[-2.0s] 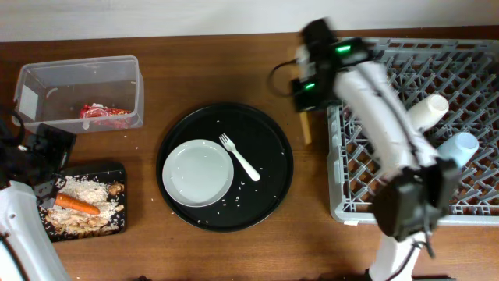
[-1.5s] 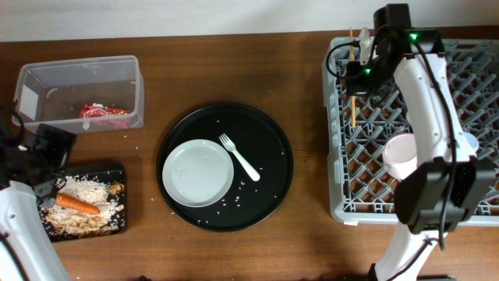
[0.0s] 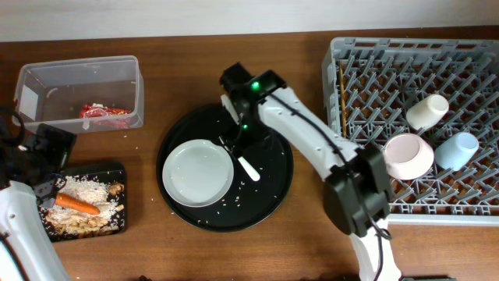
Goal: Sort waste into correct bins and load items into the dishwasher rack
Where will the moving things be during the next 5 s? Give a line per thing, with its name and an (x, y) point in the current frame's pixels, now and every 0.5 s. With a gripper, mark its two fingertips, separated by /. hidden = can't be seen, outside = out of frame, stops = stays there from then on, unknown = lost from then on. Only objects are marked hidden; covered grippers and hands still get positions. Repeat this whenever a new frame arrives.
white plastic fork: (239, 157) (239, 157) (239, 157) (244, 155) (250, 154) (263, 143) (303, 106) (362, 80) hidden hidden hidden
robot's right gripper: (234, 154)/(262, 137) (238, 153)/(264, 138) (239, 160)/(264, 145) (242, 157)/(260, 146) (251, 151)/(256, 149) (260, 143)/(261, 143) (310, 90)/(311, 90) (358, 72)/(361, 72) (343, 83)/(356, 83) (278, 91)/(301, 92) (216, 138)/(233, 131)

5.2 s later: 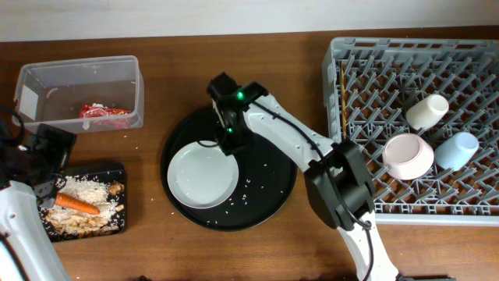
pale grey plate: (203, 174) (200, 176) (235, 145) (351, 60) (392, 55) (383, 69) (377, 75) (373, 76) stops
robot's right gripper: (225, 152)/(236, 147) (231, 164)/(232, 163) (251, 137)/(252, 137) (406, 62)/(406, 62) (435, 57)/(435, 57) (418, 64)/(418, 64) (404, 67)/(420, 66) (380, 53)/(426, 60) (381, 121)/(431, 132) (352, 174)/(393, 191) (339, 157)/(378, 169)

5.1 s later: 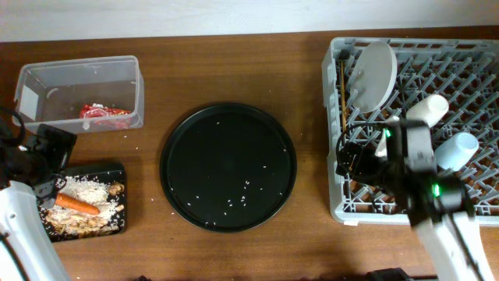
robot's left gripper: (57, 185)/(71, 140) (57, 185)/(72, 140) (57, 185)/(72, 140) (57, 185)/(72, 140) (57, 185)/(72, 140) (57, 185)/(72, 140) (59, 199)/(76, 155) (108, 156)/(150, 145) (116, 170)/(158, 165) (133, 177)/(176, 179) (133, 177)/(176, 179)
robot's right gripper: (340, 155)/(377, 166) (354, 164)/(388, 165) (367, 160)/(402, 162) (358, 169)/(399, 169) stops

